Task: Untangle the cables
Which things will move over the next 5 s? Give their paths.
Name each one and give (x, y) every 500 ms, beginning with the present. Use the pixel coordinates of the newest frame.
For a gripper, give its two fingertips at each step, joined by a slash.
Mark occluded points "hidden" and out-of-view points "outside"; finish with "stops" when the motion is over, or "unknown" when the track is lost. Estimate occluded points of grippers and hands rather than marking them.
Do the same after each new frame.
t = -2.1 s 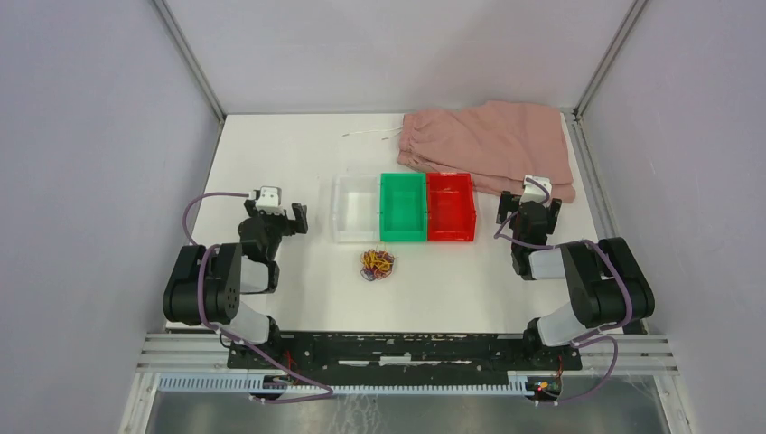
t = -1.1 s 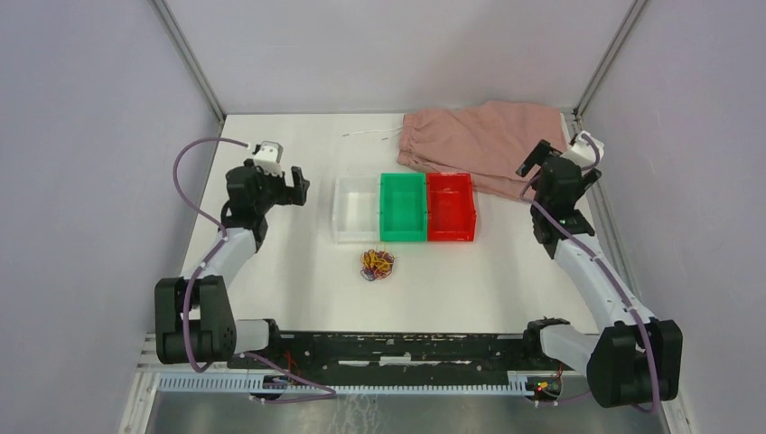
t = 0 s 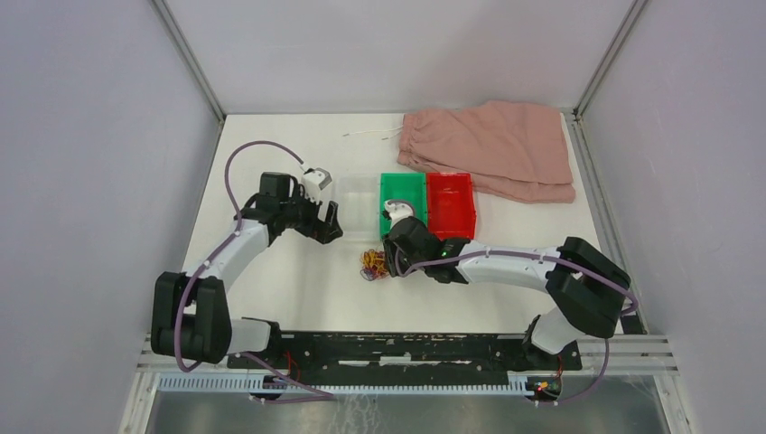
tangled multicolored cable bundle: (377, 264) (382, 262) (381, 269) (373, 273) (364, 272) (359, 270) (367, 274) (364, 282) (356, 273) (341, 256) (327, 240)
thin orange cable: (377, 261) (381, 259) (381, 267) (372, 270) (363, 269) (359, 266) (366, 270) (362, 279) (354, 270) (341, 255) (327, 241)
robot's left gripper: (319, 220)/(341, 233) (315, 209)/(337, 220) (320, 210)/(338, 233) (345, 250)/(351, 276) (351, 265)/(351, 267) (354, 258)/(354, 258) (335, 243)/(348, 268) (344, 248)/(350, 274) (348, 259)/(351, 271) (345, 249)/(345, 249) (329, 232)/(329, 232)
robot's right gripper: (386, 264)/(391, 262) (391, 258)/(391, 258) (393, 265)/(393, 265) (365, 272)/(365, 272) (353, 268)/(353, 268) (375, 260)/(375, 260) (378, 256)/(378, 256) (368, 267)/(368, 267) (366, 266)/(366, 266) (367, 260)/(367, 260) (367, 269)/(385, 261)

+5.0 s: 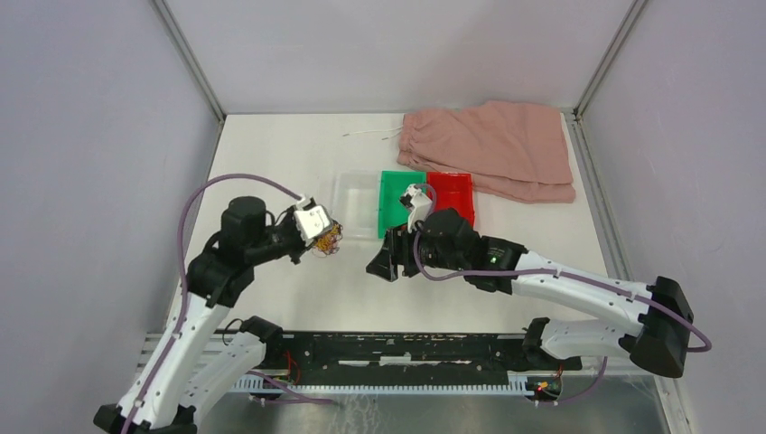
tangled multicolored cable bundle: (326, 239) (324, 288) (342, 287) (349, 274) (337, 286) (331, 282) (328, 272) (334, 270) (340, 258) (348, 265) (350, 260)
thin orange cable: (326, 240) (325, 283) (340, 282) (345, 270) (336, 279) (329, 270) (324, 254) (324, 231) (334, 234) (341, 237) (343, 234)
robot's left gripper: (328, 232)/(328, 232) (328, 246)/(328, 246) (329, 252)/(329, 252) (328, 255)/(328, 255) (329, 252)/(329, 252) (331, 242)/(331, 242) (332, 218)/(332, 218) (311, 174)/(311, 174) (332, 191)/(332, 191) (335, 198)/(335, 198) (336, 198)/(336, 198)
robot's right gripper: (368, 266)/(386, 258) (351, 248)/(372, 238) (339, 254)/(357, 244) (334, 255)/(351, 246) (322, 271)/(339, 262) (315, 264)/(333, 256) (320, 265)/(338, 258) (358, 281)/(378, 276) (371, 249)/(392, 237) (353, 266)/(368, 237) (323, 263)/(332, 241)

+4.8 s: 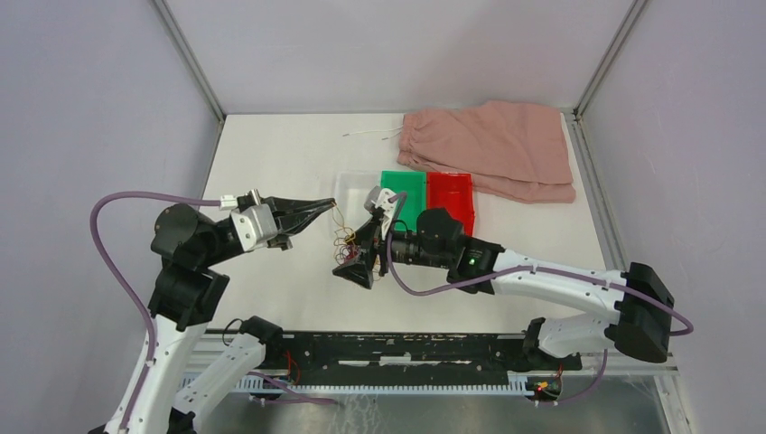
tangled multicolored cable bundle: (356, 252) (341, 272) (361, 284) (381, 295) (394, 301) stops
thin orange cable: (345, 234) (340, 235) (321, 201) (303, 167) (297, 155) (313, 177) (329, 200) (363, 197) (417, 182) (435, 200) (452, 218)
robot's left gripper: (336, 199)/(336, 199) (330, 191)/(330, 191) (323, 177)/(323, 177) (288, 127)/(288, 127) (268, 86)/(268, 86) (314, 134)/(314, 134) (322, 149)/(322, 149) (319, 175)/(320, 176) (334, 206)/(344, 245) (331, 211)/(340, 251) (329, 212)/(339, 252)
robot's right gripper: (334, 270)/(345, 242) (318, 262)/(326, 246) (337, 271)/(347, 258) (366, 286)/(378, 275) (368, 283)/(389, 266) (355, 252)/(372, 215) (317, 246)/(331, 210) (344, 212)/(344, 212) (421, 181)/(421, 181) (460, 197)/(460, 197) (461, 211)/(461, 211)

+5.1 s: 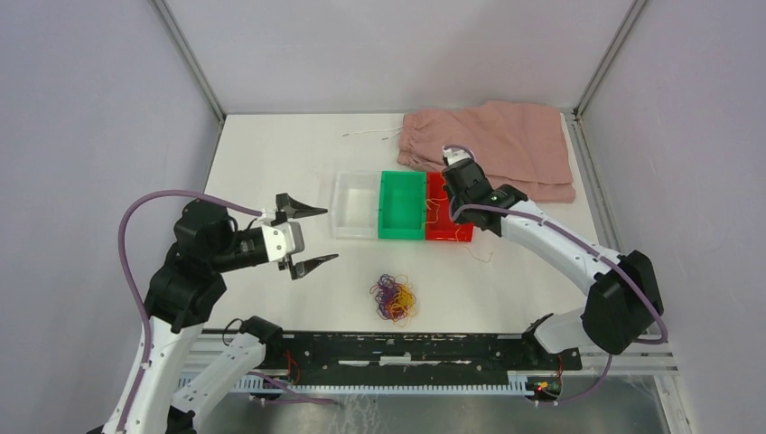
thin orange cable: (455, 221) (452, 215) (450, 210) (447, 204) (439, 185) (391, 177) (385, 166) (379, 159) (369, 167) (401, 180) (413, 206)
robot's left gripper: (329, 212)/(339, 253) (328, 212)/(338, 253) (328, 211)/(338, 252) (326, 211)/(337, 252) (341, 189)/(356, 232) (380, 174)/(392, 217) (362, 173)/(384, 212) (370, 176)/(391, 212) (374, 187)/(379, 195) (374, 194)/(374, 194) (374, 184)/(374, 184)
robot's right gripper: (462, 211)/(462, 211) (464, 201)/(464, 201) (457, 202)/(457, 202) (453, 188)/(453, 188) (424, 158)/(424, 158) (390, 185)/(390, 185) (386, 185)/(386, 185) (371, 193)/(371, 193) (361, 198)/(362, 198) (378, 216)/(399, 198) (393, 270)/(407, 244)

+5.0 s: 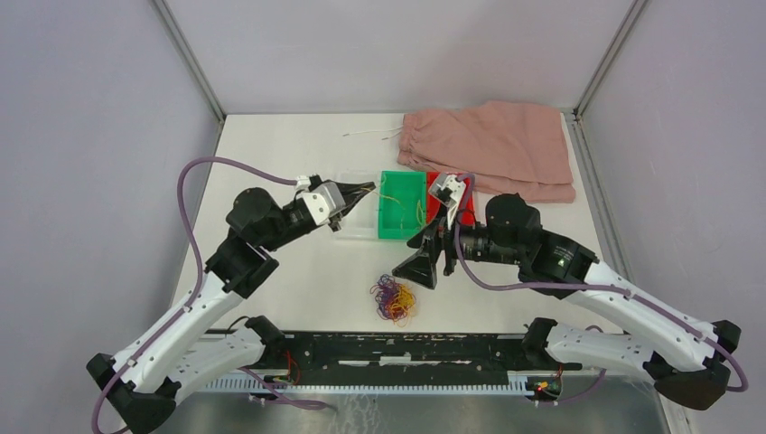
thin orange cable: (413, 206) (395, 210) (391, 195) (403, 187) (409, 196) (414, 205) (461, 215) (464, 220) (452, 187) (451, 199) (452, 210)
robot's left gripper: (374, 184)/(374, 184) (372, 162)/(372, 162) (377, 162)/(377, 162) (394, 187)/(394, 187) (401, 191)/(401, 191) (404, 186)/(404, 186) (351, 166)/(381, 186) (309, 173)/(341, 186) stops
robot's right gripper: (393, 269)/(406, 244) (407, 259)/(421, 234) (404, 229)/(406, 227) (382, 201)/(382, 201) (372, 214)/(377, 206) (372, 209)/(372, 209) (446, 179)/(446, 179) (458, 181)/(458, 181) (452, 146)/(452, 146) (452, 194)/(452, 194) (439, 197)/(461, 196)

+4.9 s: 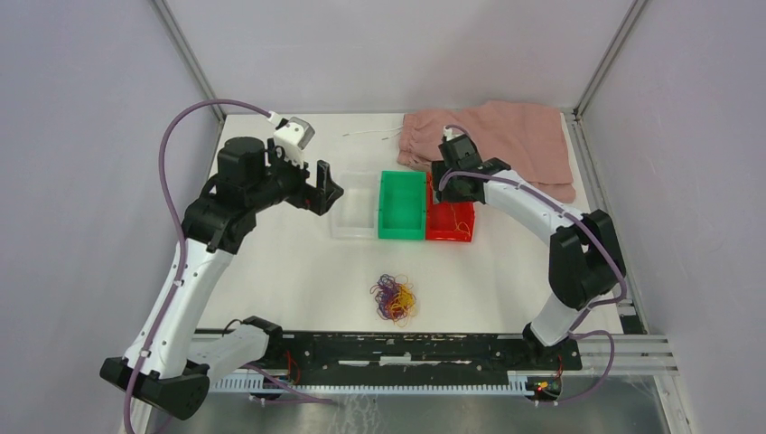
robot's left gripper: (310, 175)/(341, 191) (310, 175)/(341, 191) (309, 175)/(340, 191) (310, 177)/(341, 193) (309, 186)/(339, 204) (310, 190)/(339, 210) (312, 191)/(340, 212) (315, 193)/(342, 214) (316, 194)/(342, 215) (321, 202)/(345, 224) (320, 203)/(344, 226)
robot's right gripper: (439, 198)/(460, 197) (439, 182)/(455, 181) (446, 195)/(447, 195) (442, 165)/(464, 164) (415, 272)/(427, 269) (402, 281)/(407, 280) (404, 272)/(404, 272) (408, 290)/(418, 285) (407, 280)/(407, 280) (402, 281)/(413, 273) (405, 286)/(410, 283)

